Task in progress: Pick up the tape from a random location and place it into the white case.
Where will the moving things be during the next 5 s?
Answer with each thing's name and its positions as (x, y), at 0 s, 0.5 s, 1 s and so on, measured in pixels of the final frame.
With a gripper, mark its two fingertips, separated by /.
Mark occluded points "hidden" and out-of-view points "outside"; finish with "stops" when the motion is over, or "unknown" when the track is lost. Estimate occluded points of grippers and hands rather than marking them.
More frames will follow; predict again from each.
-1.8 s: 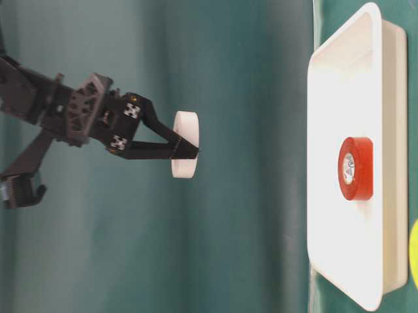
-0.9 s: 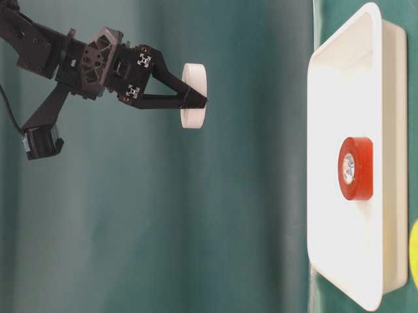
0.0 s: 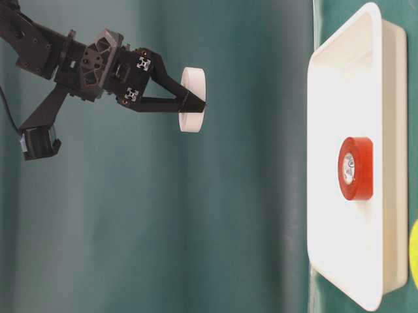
white tape roll: (192, 100) (206, 98) (315, 103) (347, 96) (354, 92) stops
right gripper: (205, 106)/(202, 106) (219, 105)/(216, 105) (332, 109)/(329, 109) (365, 103)/(362, 103) (368, 103)/(352, 104) (279, 99)/(265, 100) (221, 93)/(208, 94) (215, 100)/(196, 103) (210, 90)/(190, 96) (187, 53)/(171, 67) (157, 9)/(147, 30)

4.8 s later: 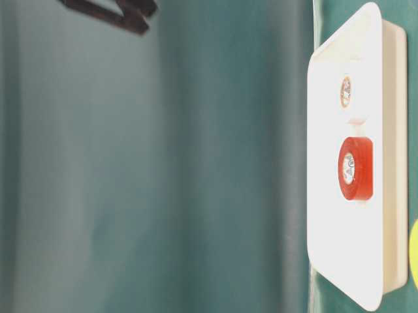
left gripper: outside outside outside outside outside outside outside outside (192, 271)/(202, 262) (199, 269)/(205, 261) (210, 266)/(212, 259)

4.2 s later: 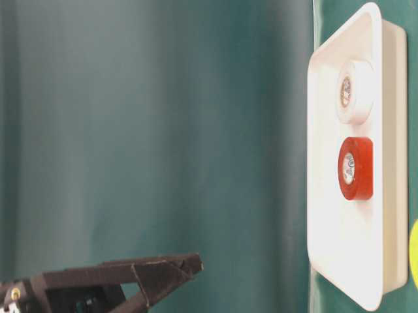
yellow tape roll: (417, 258) (417, 258) (417, 258) (417, 258) (417, 258) (417, 258) (417, 258) (417, 261) (417, 266) (417, 267) (387, 267)
left gripper: (192, 271)/(202, 262) (204, 268)/(208, 260) (215, 264)/(214, 259) (227, 261)/(221, 257) (367, 267)/(357, 263) outside outside outside outside outside outside

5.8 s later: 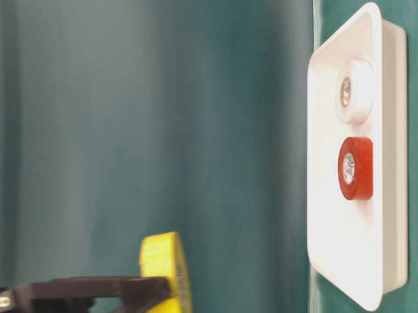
yellow tape roll: (166, 280) (153, 283) (140, 286) (130, 287) (136, 280) (152, 275) (157, 263) (172, 214) (173, 203) stops
left gripper: (170, 288)/(168, 286) (156, 292)/(155, 289) (143, 296)/(142, 292) (133, 297)/(131, 293) (140, 285)/(139, 283) (160, 263)/(158, 264) (165, 251)/(162, 253) (181, 199)/(178, 203) (183, 188)/(180, 191) stops

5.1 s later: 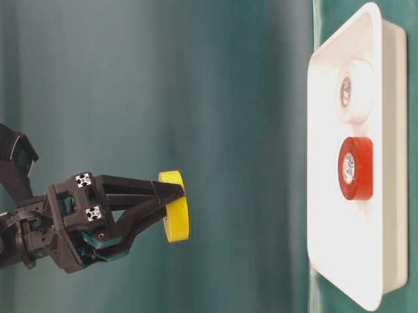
yellow tape roll: (174, 206) (184, 210) (260, 218) (314, 225) (330, 228) (340, 230) (349, 231) stops
left gripper: (184, 190)/(181, 194) (194, 195)/(191, 199) (275, 204)/(270, 208) (332, 213)/(328, 216) (328, 214)/(319, 221) (311, 213)/(298, 226) (295, 211)/(276, 230) (245, 207)/(232, 228) (224, 201)/(215, 215) (230, 195)/(221, 197) (233, 206)/(226, 202)

